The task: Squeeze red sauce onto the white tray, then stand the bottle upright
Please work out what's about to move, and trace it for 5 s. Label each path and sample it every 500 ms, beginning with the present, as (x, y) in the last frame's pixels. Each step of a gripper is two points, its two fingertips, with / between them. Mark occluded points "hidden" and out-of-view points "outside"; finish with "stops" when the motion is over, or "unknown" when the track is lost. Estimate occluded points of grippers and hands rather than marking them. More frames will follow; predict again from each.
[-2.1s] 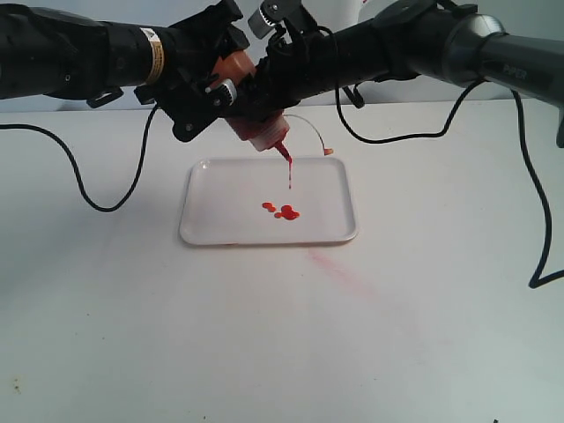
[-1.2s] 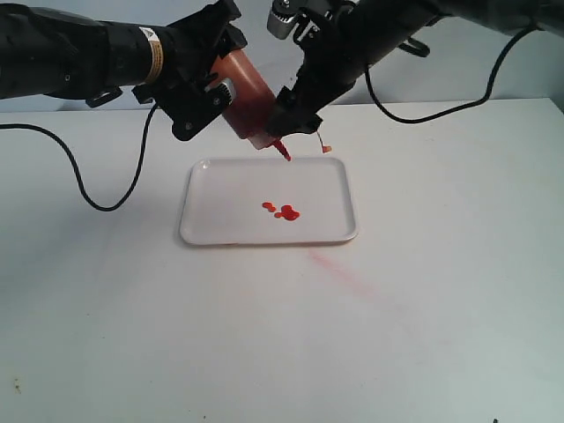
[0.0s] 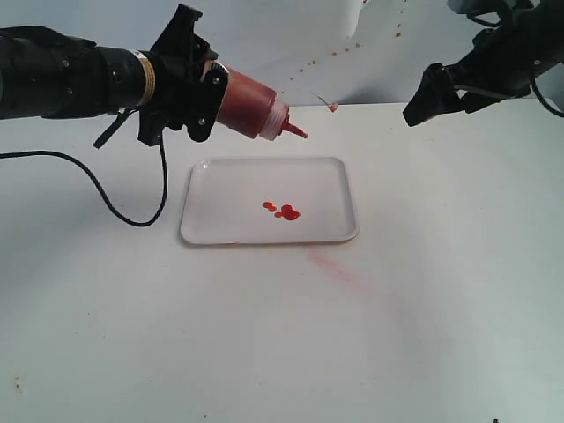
red sauce squeeze bottle: (241, 102) (214, 86) (196, 92) (199, 94) (204, 92) (208, 91) (228, 103) (267, 128) (294, 131) (332, 142) (345, 153)
robot's left gripper: (213, 54)/(197, 101) (182, 60)/(188, 112) (173, 86)/(192, 136) (174, 84)/(194, 135) (195, 74)/(221, 125) (203, 94)/(227, 143) (218, 131)/(243, 160) (273, 148)/(299, 180) (293, 149)/(319, 173) (335, 168)/(356, 202) (351, 179)/(372, 216)
robot's right gripper: (404, 121)/(457, 110) (411, 105)/(472, 98) (392, 153)/(454, 137) (404, 151)/(469, 142) (378, 152)/(436, 141) (371, 165)/(427, 146) (367, 169)/(419, 143) (352, 170)/(400, 143) (327, 154)/(368, 124) (301, 173)/(344, 132) (304, 169)/(338, 136)

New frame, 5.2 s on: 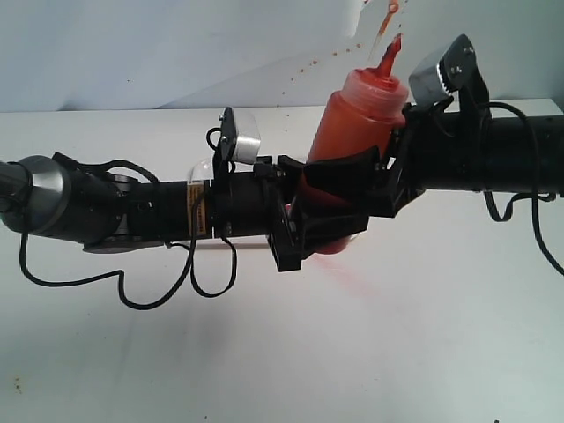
red sauce squeeze bottle: (351, 158) (350, 183) (351, 204) (352, 212) (352, 212) (356, 210) (366, 211) (369, 225) (359, 266) (362, 271) (360, 266)
robot's left gripper: (350, 182)/(372, 220) (348, 203)/(366, 246) (356, 232)/(371, 279) (352, 233)/(367, 280) (351, 232)/(366, 280) (348, 230)/(366, 301) (349, 233)/(367, 304) (319, 227)/(337, 297) (301, 209)/(314, 281) (266, 181)/(284, 248) (275, 187)/(292, 254)
robot's right gripper: (305, 172)/(338, 138) (310, 199)/(339, 160) (324, 230)/(347, 186) (328, 233)/(349, 188) (328, 233)/(351, 188) (333, 229)/(356, 185) (337, 233)/(358, 188) (350, 243)/(370, 197) (342, 294)/(354, 247) (343, 296)/(354, 250) (339, 290)/(352, 243)

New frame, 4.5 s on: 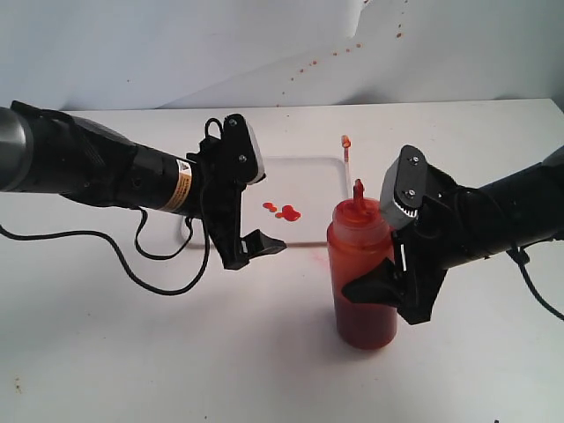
robot's left gripper: (265, 181)/(284, 248) (275, 187)/(292, 254) (296, 192)/(308, 263) (318, 179)/(333, 250) (318, 179)/(334, 249) (318, 179)/(334, 249) (318, 179)/(334, 249) (318, 180)/(334, 251) (272, 149)/(282, 217) (244, 126)/(255, 176) (250, 122)/(251, 126)
robot's right gripper: (343, 296)/(354, 250) (340, 290)/(352, 243) (339, 290)/(352, 243) (334, 301)/(348, 240) (339, 319)/(349, 251) (343, 292)/(354, 216) (325, 216)/(358, 150) (383, 100)/(406, 63) (476, 23)/(476, 23) (481, 34)/(482, 34) (542, 5)/(542, 5)

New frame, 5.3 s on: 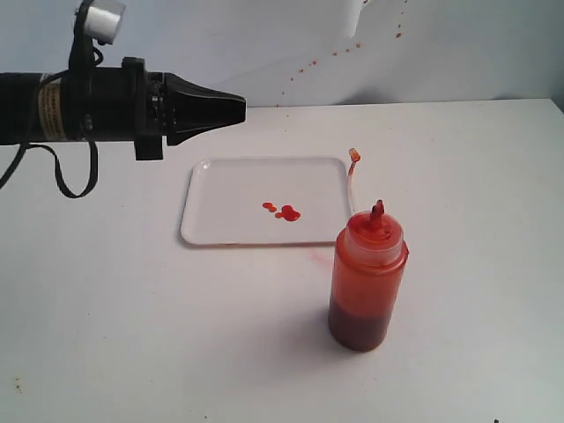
robot's left gripper: (247, 107)/(247, 107) (155, 67)/(155, 67) outside outside outside outside outside outside outside outside outside

